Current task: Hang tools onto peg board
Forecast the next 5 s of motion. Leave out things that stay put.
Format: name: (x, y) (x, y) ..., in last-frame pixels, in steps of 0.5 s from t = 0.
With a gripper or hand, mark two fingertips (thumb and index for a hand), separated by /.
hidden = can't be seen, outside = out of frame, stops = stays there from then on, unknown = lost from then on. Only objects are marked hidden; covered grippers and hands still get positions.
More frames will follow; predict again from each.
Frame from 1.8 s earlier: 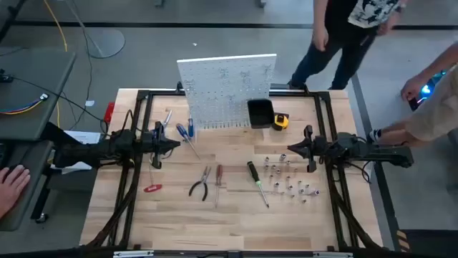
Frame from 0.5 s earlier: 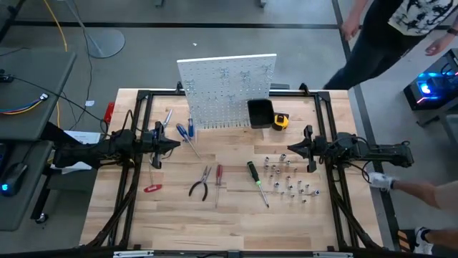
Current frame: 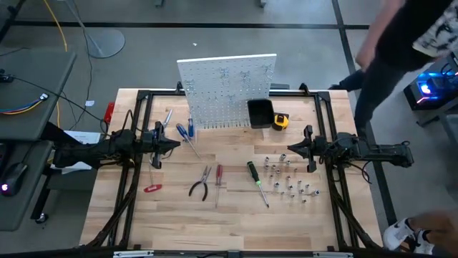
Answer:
hand on the left: (366, 67)/(361, 70) (398, 105)/(394, 107) (427, 133)/(421, 133) (451, 156)/(444, 154) outside outside outside outside outside outside outside
robot's right gripper: (287, 148)/(287, 148) (287, 148)/(287, 148) (287, 148)/(287, 148) (287, 146)/(287, 146) (331, 99)/(331, 99) (289, 116)/(289, 116) (282, 168)/(282, 167) (288, 170)/(294, 164) (285, 167)/(290, 160) (285, 166)/(290, 160) (288, 165)/(289, 163)

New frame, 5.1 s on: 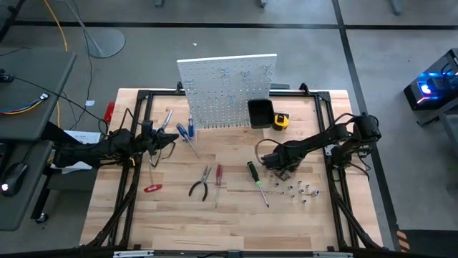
small silver socket: hidden (282, 156) hidden hidden hidden (259, 110) (259, 110) (259, 110) (259, 110) (259, 110) hidden
robot's left gripper: (179, 136)/(179, 136) (178, 134)/(178, 134) (173, 125)/(173, 125) (181, 119)/(181, 119) (202, 121)/(202, 121) (197, 128)/(199, 134) stops
robot's right gripper: (292, 165)/(293, 163) (280, 136)/(281, 134) (259, 108)/(262, 106) (257, 115)/(261, 112) (287, 160)/(290, 155) (284, 156)/(290, 151) (279, 158)/(286, 152) (280, 162)/(286, 156) (287, 158)/(289, 156) (269, 127)/(271, 125) (257, 113)/(263, 109)

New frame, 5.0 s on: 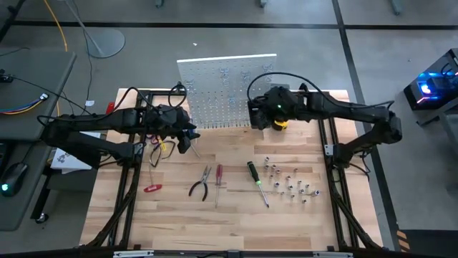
long silver socket: (314, 193) (314, 193) hidden hidden hidden hidden hidden hidden hidden (261, 115) (261, 115)
robot's right gripper: (257, 113)/(263, 109) (275, 145)/(280, 139) (315, 191)/(322, 184) (313, 196)/(320, 190) (314, 196)/(317, 194) (304, 190)/(306, 188) (268, 123)/(270, 121) (261, 107)/(266, 104) (272, 142)/(278, 136) (304, 187)/(311, 182) (305, 187)/(313, 183)

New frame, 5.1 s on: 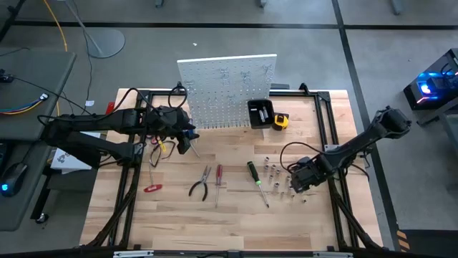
small silver socket: (288, 178) (288, 178) (288, 178) (288, 178) (288, 178) hidden hidden hidden hidden hidden (255, 115)
robot's right gripper: (304, 187)/(311, 184) (306, 187)/(310, 186) (295, 172)/(296, 172) (264, 114)/(266, 113) (260, 109)/(265, 106) (285, 167)/(290, 161) (285, 182)/(293, 178) (284, 181)/(291, 177) (287, 178)/(288, 177) (272, 128)/(273, 127) (259, 107)/(264, 105)

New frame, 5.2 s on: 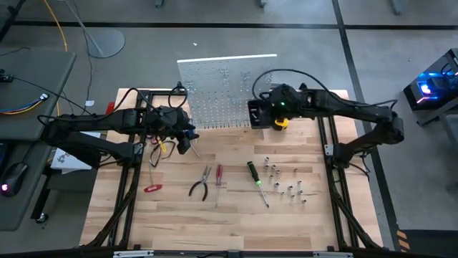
robot's right gripper: (262, 115)/(267, 112) (276, 173)/(281, 168) (273, 172)/(279, 169) (276, 175)/(280, 172) (278, 162)/(279, 160) (257, 112)/(260, 110) (265, 139)/(271, 133) (297, 174)/(305, 168) (294, 173)/(302, 170) (291, 169)/(292, 168) (278, 149)/(279, 148)

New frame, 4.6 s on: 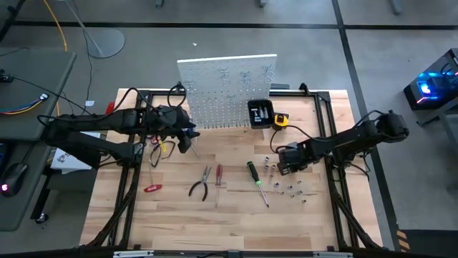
small silver socket: (299, 183) (299, 183) (299, 183) (299, 183) hidden hidden hidden hidden hidden (263, 121) (263, 121)
robot's left gripper: (196, 126)/(199, 133) (196, 126)/(199, 133) (196, 126)/(199, 133) (196, 126)/(199, 133) (196, 126)/(199, 133) (196, 126)/(199, 133) (196, 125)/(199, 132) (196, 125)/(199, 132) (196, 125)/(199, 132) (197, 135)/(200, 141) (206, 156)/(208, 160)
robot's right gripper: (291, 169)/(292, 169) (272, 137)/(273, 137) (259, 103)/(264, 101) (271, 150)/(277, 145) (293, 182)/(303, 180) (296, 182)/(305, 181) (299, 183)/(302, 183) (270, 154)/(271, 154) (262, 112)/(266, 110) (273, 145)/(279, 139) (275, 167)/(281, 163)

